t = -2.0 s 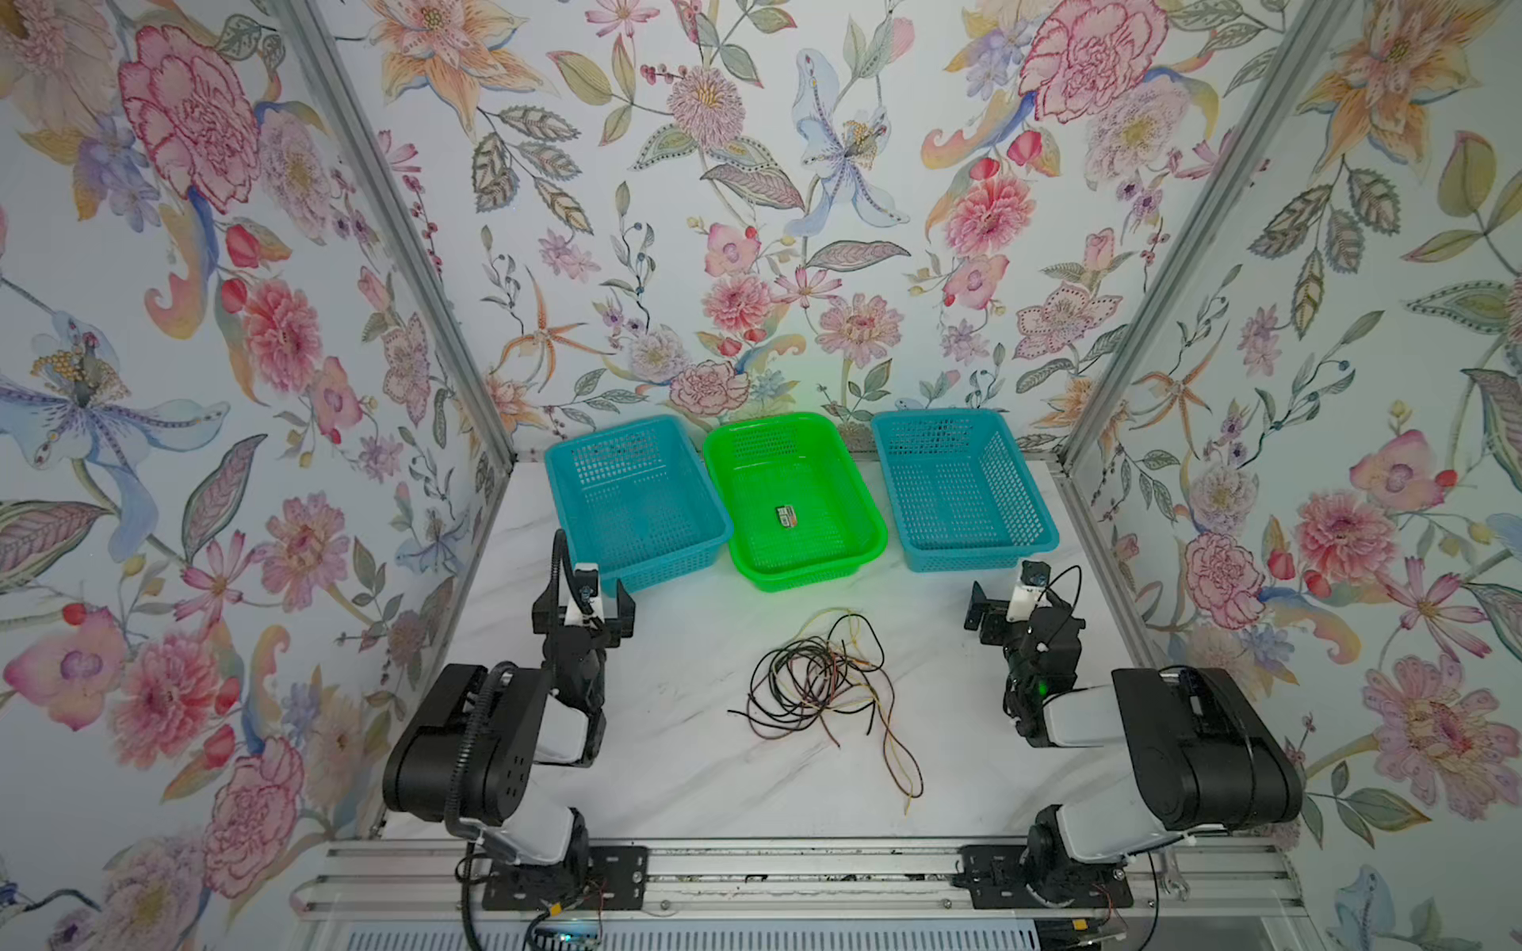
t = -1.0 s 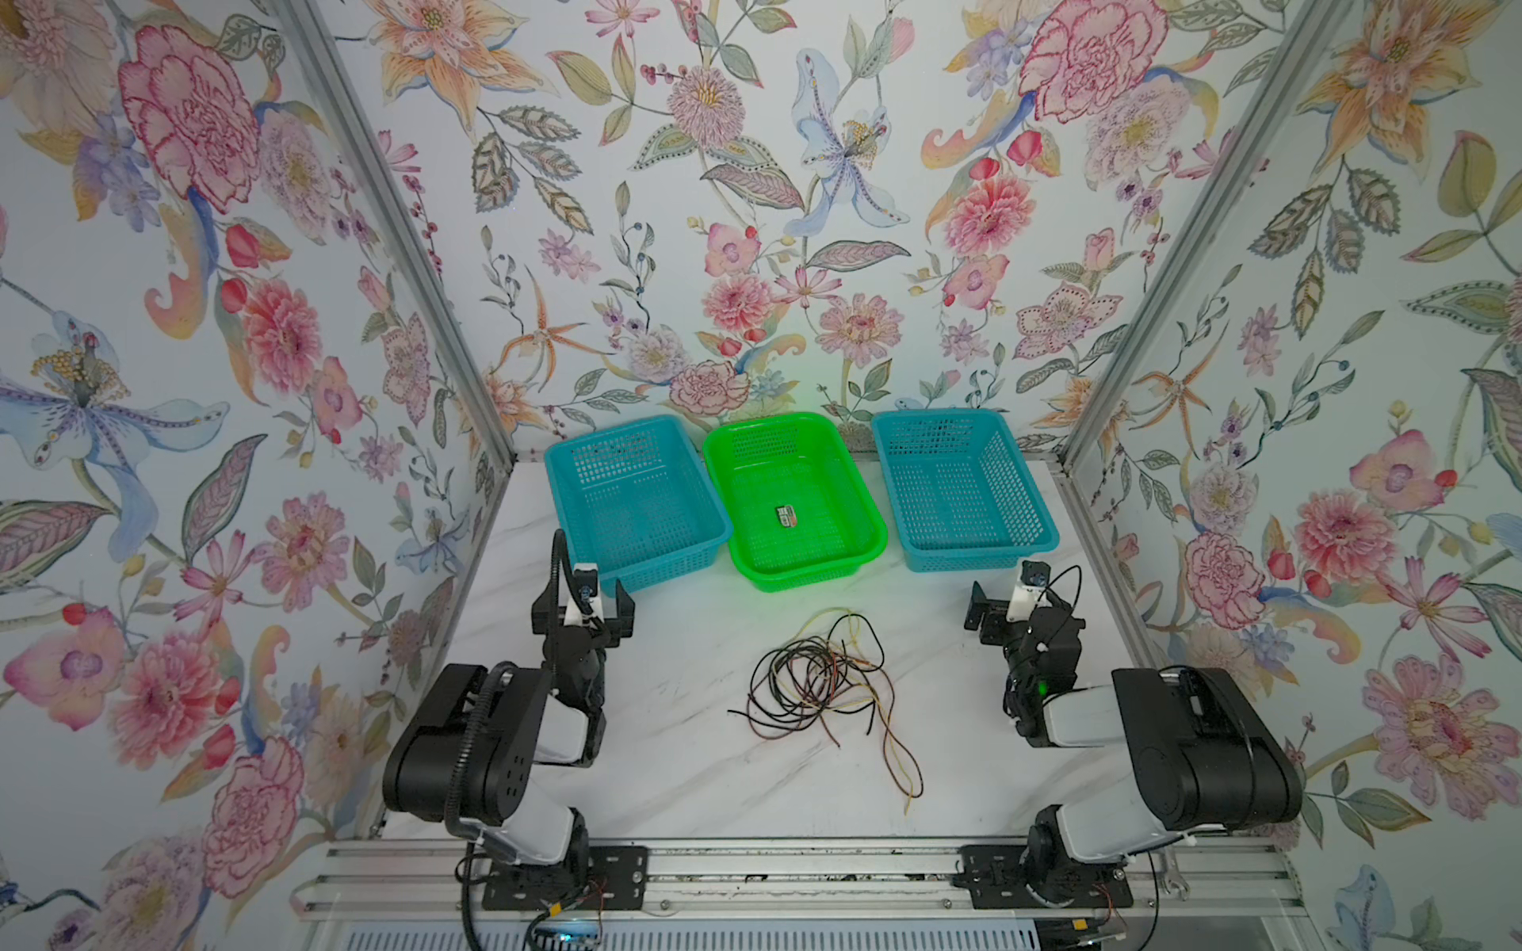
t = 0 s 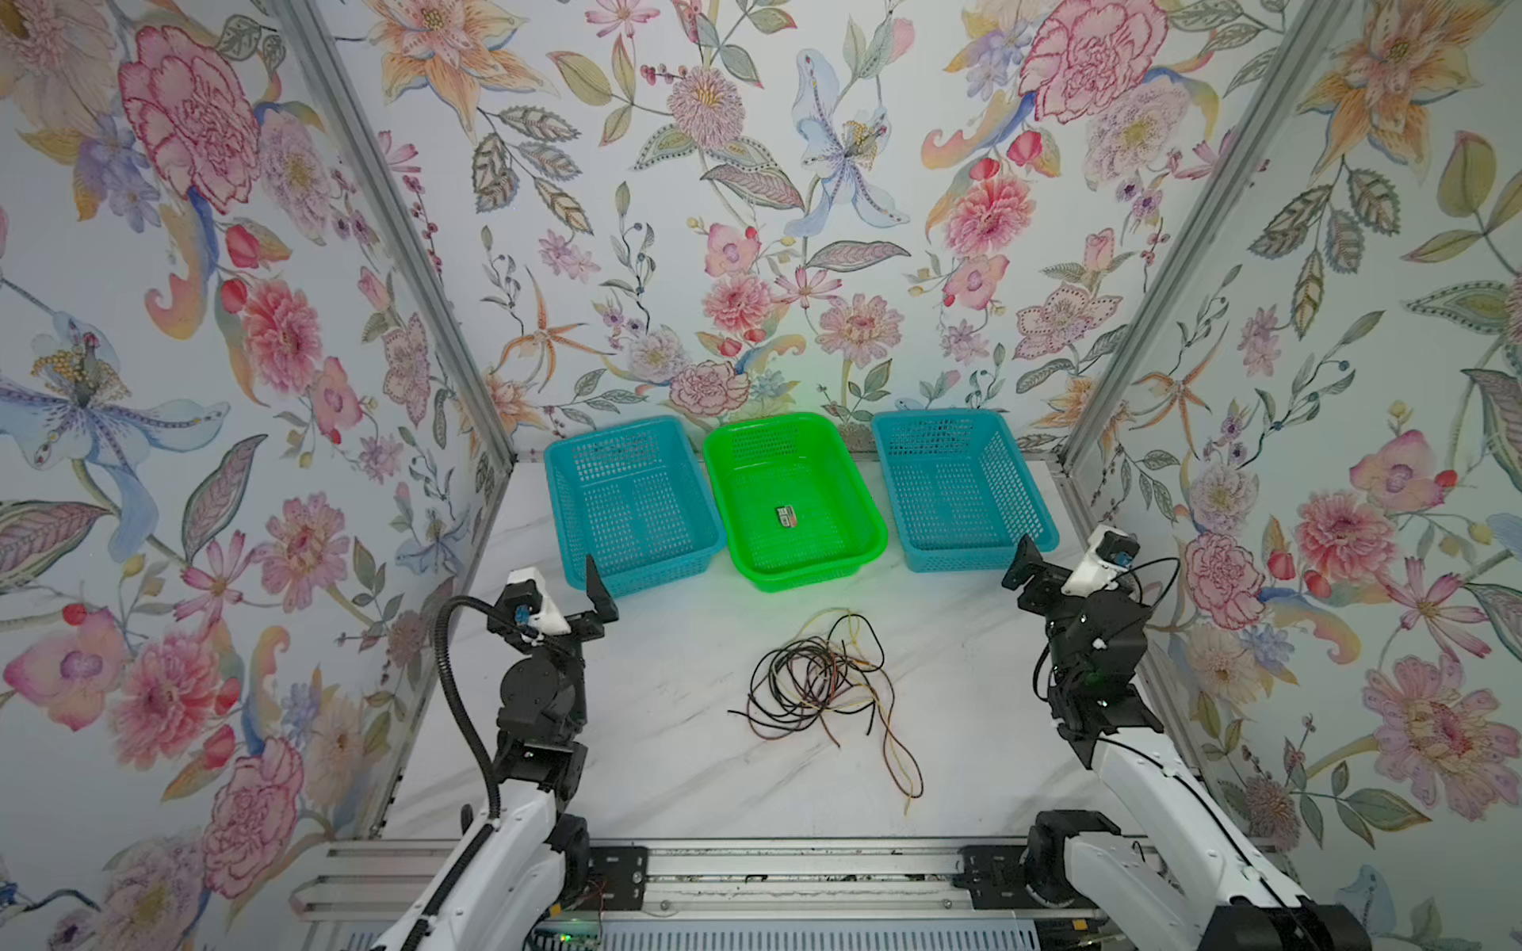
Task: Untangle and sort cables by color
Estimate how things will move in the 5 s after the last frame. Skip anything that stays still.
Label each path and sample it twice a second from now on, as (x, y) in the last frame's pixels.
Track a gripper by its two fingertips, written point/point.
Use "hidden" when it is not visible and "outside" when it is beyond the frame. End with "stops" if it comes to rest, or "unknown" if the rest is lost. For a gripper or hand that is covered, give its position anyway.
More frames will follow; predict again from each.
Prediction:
yellow cable: (832, 647) (832, 647) (832, 647) (832, 647) (832, 647) (832, 647) (829, 645) (819, 633) (775, 570) (829, 546) (927, 479)
black cable: (813, 673) (813, 673) (813, 673) (813, 673) (813, 673) (813, 673) (813, 673) (813, 667) (811, 646) stops
black cable: (787, 692) (787, 692) (787, 692) (787, 692) (787, 692) (787, 692) (789, 690) (791, 682) (792, 660) (792, 653) (790, 648)
robot's left gripper: (519, 573)/(590, 557) (623, 586)/(686, 596) (631, 592)/(693, 604) (636, 598)/(696, 611) (641, 601)/(701, 615) (655, 607)/(713, 624) (742, 618)/(791, 659) (807, 593)/(851, 639) (824, 623)/(841, 643) (830, 648)/(832, 651) (820, 665)/(822, 668)
robot's right gripper: (1024, 538)/(1087, 559) (824, 643)/(861, 620) (784, 682)/(812, 657) (803, 655)/(831, 635) (813, 676)/(835, 660) (820, 676)/(826, 671) (831, 651)/(831, 651) (822, 633)/(823, 633) (834, 567)/(835, 567) (873, 489)/(874, 489) (946, 361)/(947, 361)

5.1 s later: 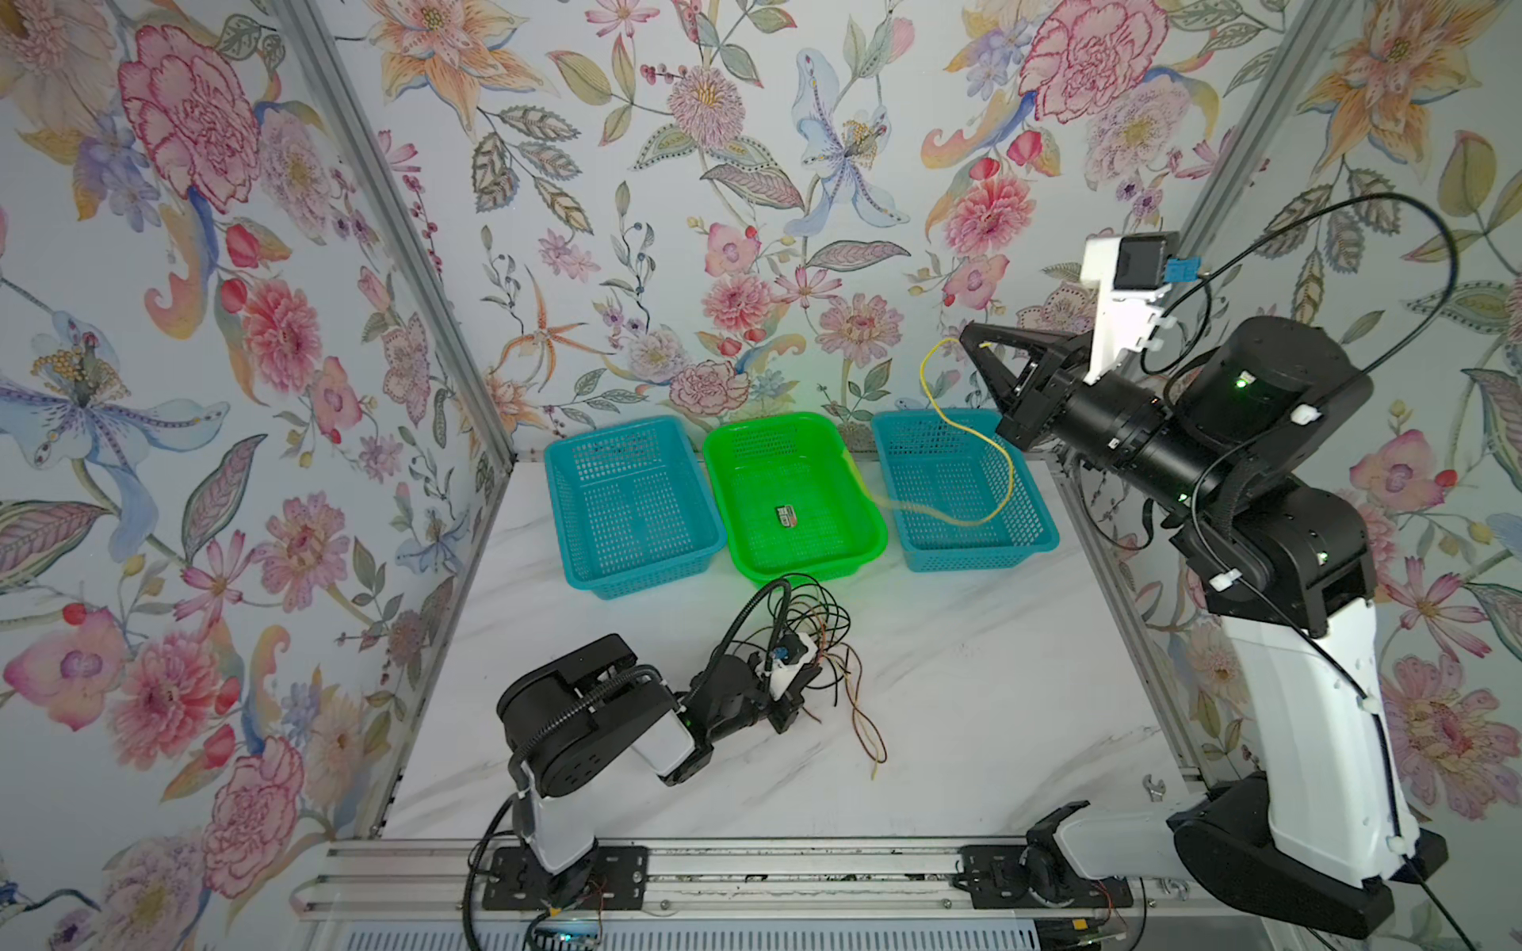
yellow cable: (949, 464) (895, 426) (835, 440) (801, 485) (785, 495) stops
black cable: (811, 637) (813, 641) (816, 648) (818, 651) (818, 651) (818, 651) (818, 651) (818, 650) (817, 632) (847, 542) (911, 477)
robot's left gripper: (818, 668)/(821, 671) (812, 676)/(818, 684) (766, 629)/(807, 689) (696, 619)/(752, 662) (700, 626)/(754, 665) (722, 619)/(773, 661) (733, 613)/(783, 655) (757, 615)/(803, 657) (788, 622)/(831, 663) stops
robot's right gripper: (963, 333)/(964, 332) (906, 299)/(907, 298) (804, 374)/(805, 374) (784, 458)/(787, 458) (786, 483)/(822, 472) (820, 635)/(847, 614) (815, 648)/(831, 636) (821, 648)/(821, 647) (817, 636)/(817, 635) (873, 507)/(875, 506) (964, 399)/(965, 398)

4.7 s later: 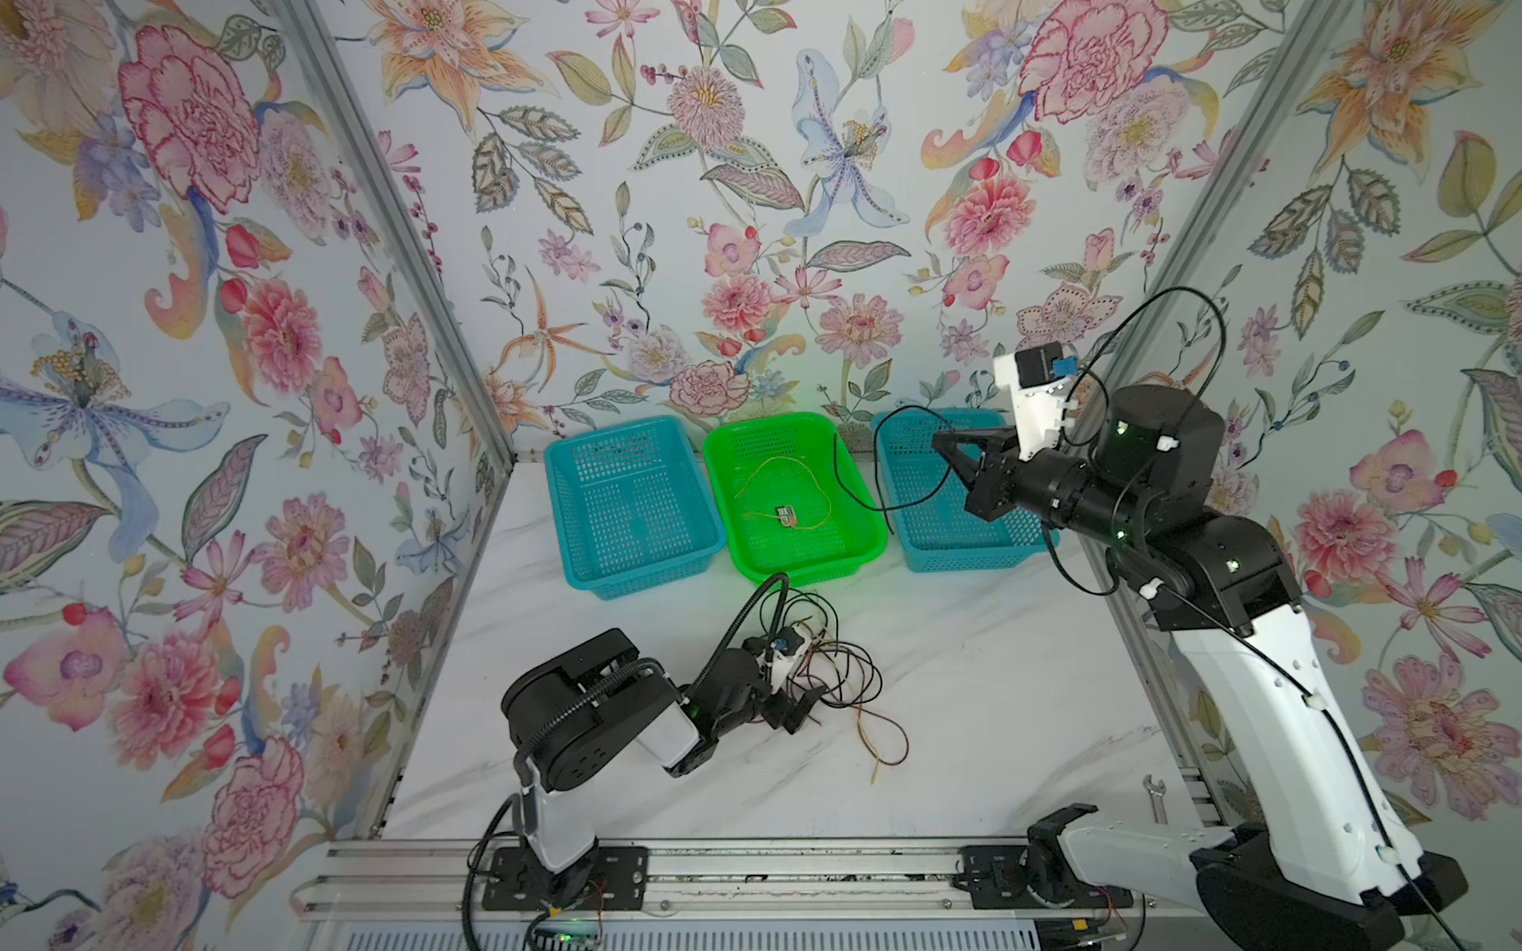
black cable: (894, 461) (922, 488) (950, 515) stops
red cable: (854, 697) (854, 697) (854, 697) (854, 697) (854, 697) (854, 697) (854, 697) (855, 697) (855, 697) (841, 674) (808, 596)
robot's left gripper: (785, 647)/(825, 688) (782, 610)/(827, 659) (750, 610)/(800, 657) (783, 629)/(811, 661) (820, 628)/(835, 647) (806, 636)/(826, 658) (812, 650)/(822, 662) (814, 649)/(827, 664) (823, 653)/(824, 654) (822, 609)/(824, 611) (794, 503)/(796, 505)
robot's right gripper: (934, 439)/(936, 438) (956, 428)/(957, 428) (937, 475)/(966, 477) (909, 493)/(945, 487) (895, 611)/(928, 602) (875, 624)/(906, 613) (860, 637)/(889, 625) (852, 658)/(880, 644) (821, 651)/(848, 637) (809, 662)/(835, 648) (813, 670)/(839, 656)

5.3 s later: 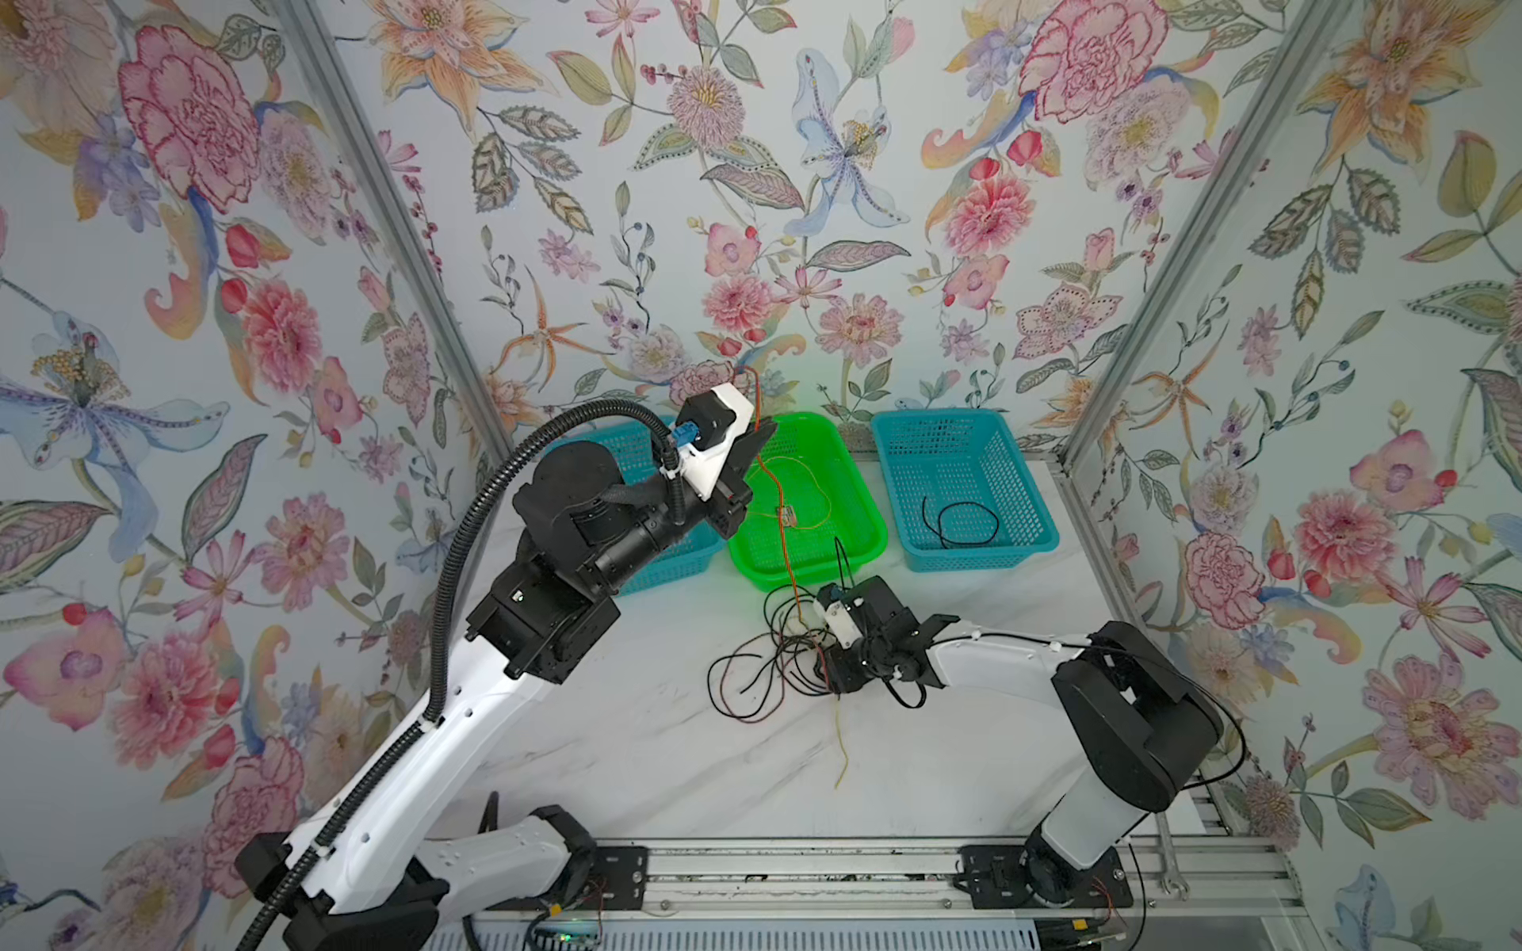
red cable: (787, 544) (728, 447) (654, 354) (600, 309) (654, 458) (637, 486) (625, 511) (633, 521) stops
robot's left gripper: (769, 422)/(772, 424) (685, 262)/(689, 265) (604, 161)/(608, 163) (594, 155)/(598, 157) (646, 366)/(648, 368) (612, 427)/(614, 427) (576, 432)/(578, 433) (634, 453)/(644, 456) (626, 462)/(681, 476) (650, 518)/(709, 541) (650, 560)/(707, 584)
robot's right gripper: (816, 673)/(842, 659) (829, 675)/(855, 661) (834, 674)/(861, 661) (842, 667)/(869, 656) (846, 657)/(874, 646) (848, 656)/(875, 645) (848, 657)/(876, 645) (848, 657)/(875, 646) (842, 650)/(870, 638) (774, 639)/(798, 620) (762, 629)/(781, 613)

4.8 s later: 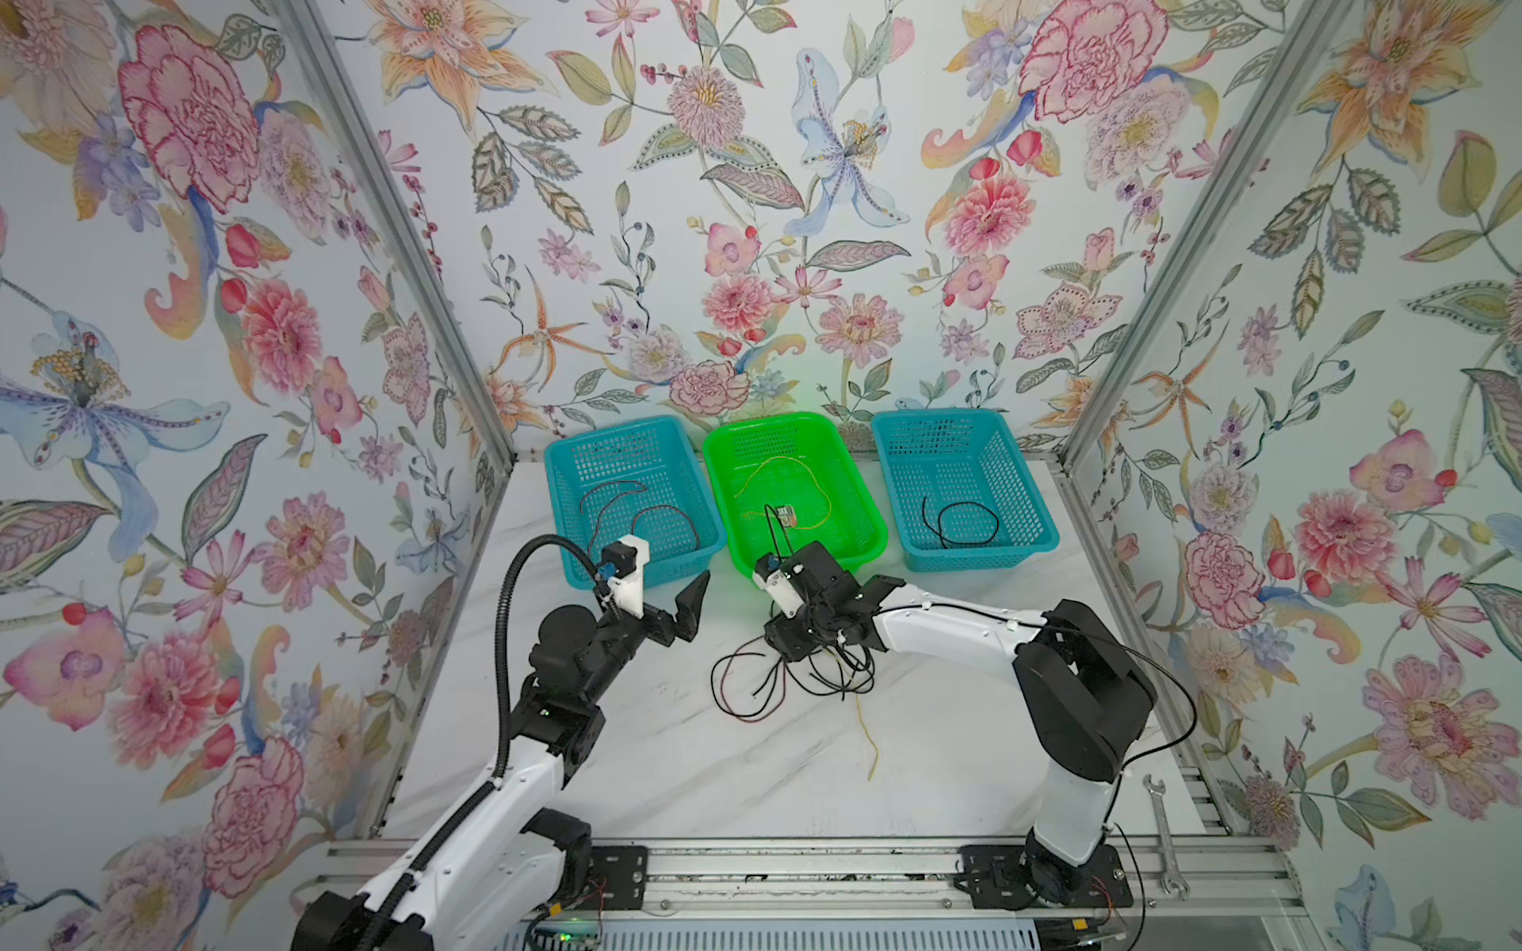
red cable: (763, 670) (763, 670) (768, 669) (785, 647) (830, 595) (912, 572) (878, 593) (836, 608) (806, 611) (760, 560) (703, 492)
robot's left gripper: (650, 550)/(708, 573) (655, 573)/(711, 596) (728, 612)/(776, 648) (773, 602)/(809, 629) (781, 624)/(811, 649) (783, 636)/(812, 662) (764, 582)/(811, 634) (801, 551)/(844, 608) (849, 579)/(859, 596) (810, 563)/(812, 565) (671, 415)/(674, 416)
robot's right gripper: (767, 640)/(790, 621) (765, 618)/(769, 614) (777, 602)/(778, 602) (788, 591)/(789, 591) (859, 472)/(860, 472) (1004, 390)/(1005, 389) (928, 439)/(929, 439) (859, 485)/(860, 484) (843, 485)/(844, 485) (831, 508)/(858, 494) (837, 564)/(868, 553)

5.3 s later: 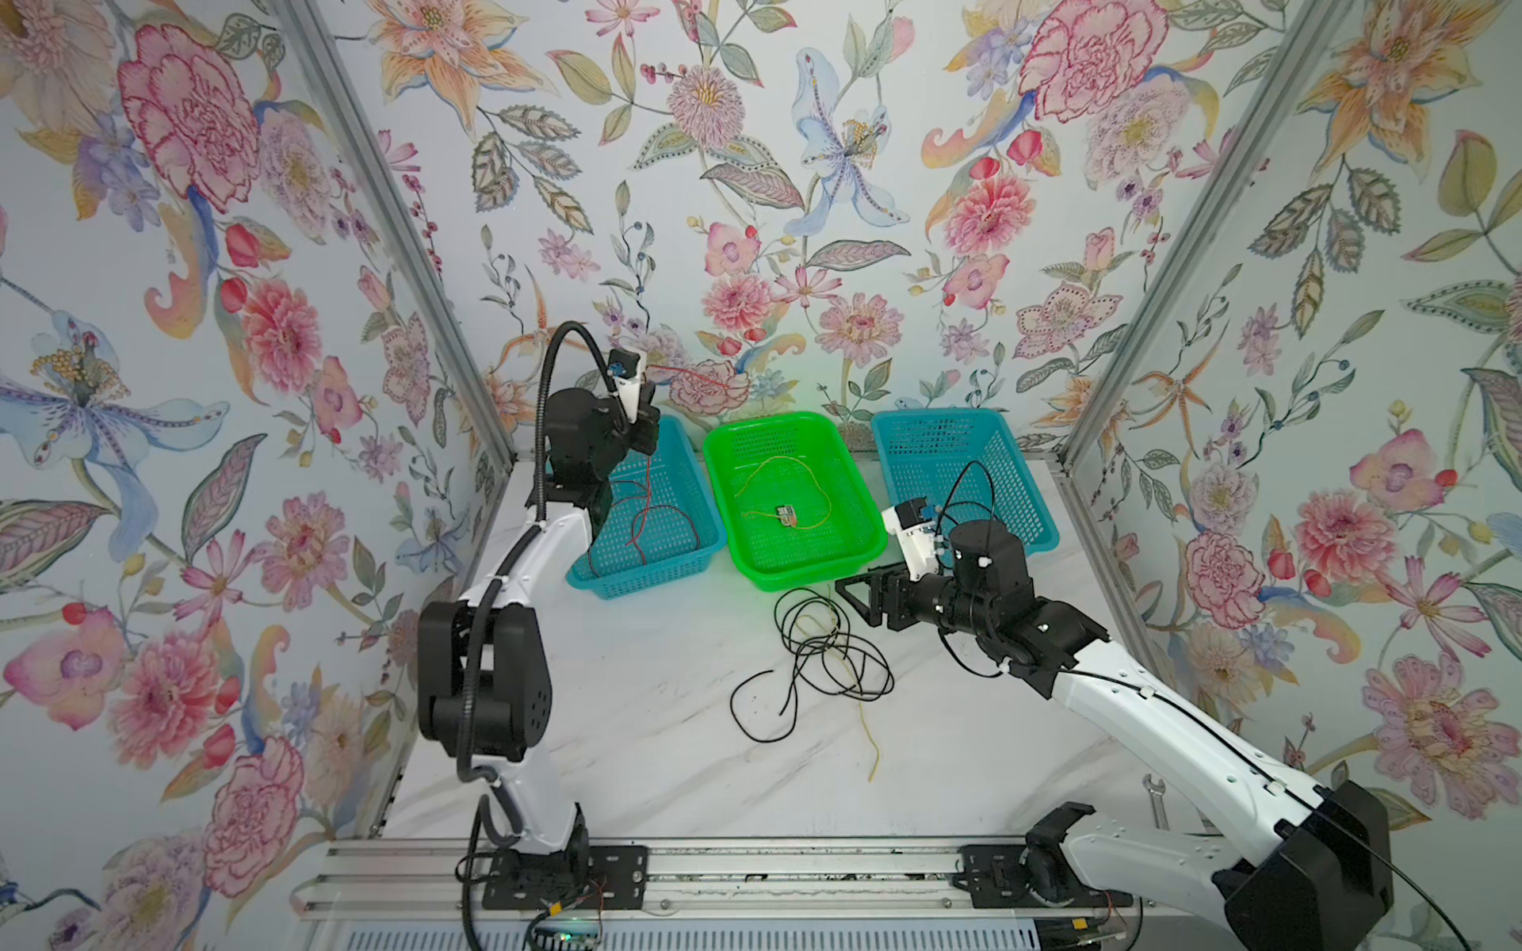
red cable: (666, 445) (650, 484) (644, 503) (638, 517) stops
black cable: (844, 663) (844, 663) (844, 663) (844, 663) (844, 663) (844, 663) (839, 659) (825, 647) (824, 638) (836, 626) (873, 588)
yellow cable: (854, 701) (854, 701) (854, 701) (854, 701) (854, 701) (854, 701) (851, 702) (837, 706) (823, 711) stops
robot's left gripper: (649, 386)/(651, 387) (643, 436)/(645, 437) (591, 460)/(645, 471) (627, 472)/(689, 489) (642, 538)/(700, 557) (646, 547)/(703, 566) (658, 549)/(714, 571) (727, 570)/(774, 608) (802, 596)/(841, 640) (822, 593)/(860, 634) (827, 582)/(866, 623)
robot's right gripper: (837, 585)/(868, 575) (837, 590)/(868, 580) (824, 616)/(858, 606) (829, 680)/(851, 662) (843, 708)/(857, 694) (838, 705)/(849, 693) (841, 685)/(842, 684) (842, 640)/(843, 639) (833, 636)/(834, 635) (850, 607)/(851, 606) (868, 547)/(870, 545)

